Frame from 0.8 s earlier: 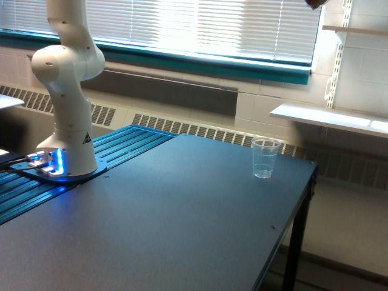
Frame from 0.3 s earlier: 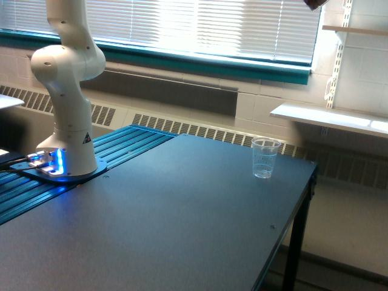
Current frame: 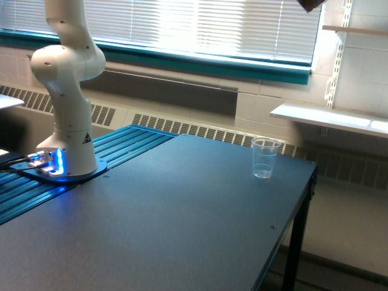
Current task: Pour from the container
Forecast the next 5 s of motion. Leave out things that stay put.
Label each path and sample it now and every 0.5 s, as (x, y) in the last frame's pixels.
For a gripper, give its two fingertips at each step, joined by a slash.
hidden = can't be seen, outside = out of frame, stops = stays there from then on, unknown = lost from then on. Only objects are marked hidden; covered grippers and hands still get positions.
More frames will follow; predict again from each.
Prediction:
clear plastic cup: (313, 1) (304, 2) (286, 20) (268, 46) (259, 64) (251, 80) (246, 91) (243, 100) (246, 104) (246, 108) (245, 111)
dark brown beans: (311, 2) (296, 8) (277, 30) (259, 57) (249, 74) (242, 89) (237, 99) (235, 107) (238, 111) (239, 115) (238, 117)
gripper: outside (310, 0)/(310, 0) (288, 25)/(287, 25) (268, 50)/(267, 50) (255, 71)/(255, 71) (249, 85)/(248, 85) (241, 98)/(241, 98) (239, 105)/(238, 104) (242, 109)/(241, 109) (243, 113)/(242, 112) (241, 116)/(241, 116)

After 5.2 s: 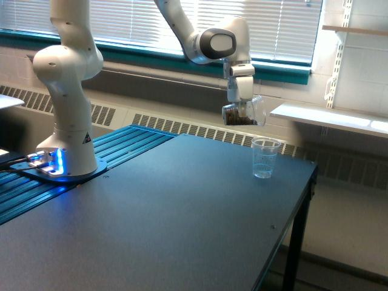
dark brown beans: (237, 118) (236, 120) (238, 121) (241, 123) (243, 125) (245, 125) (247, 125) (251, 134) (257, 150) (263, 165) (264, 169)

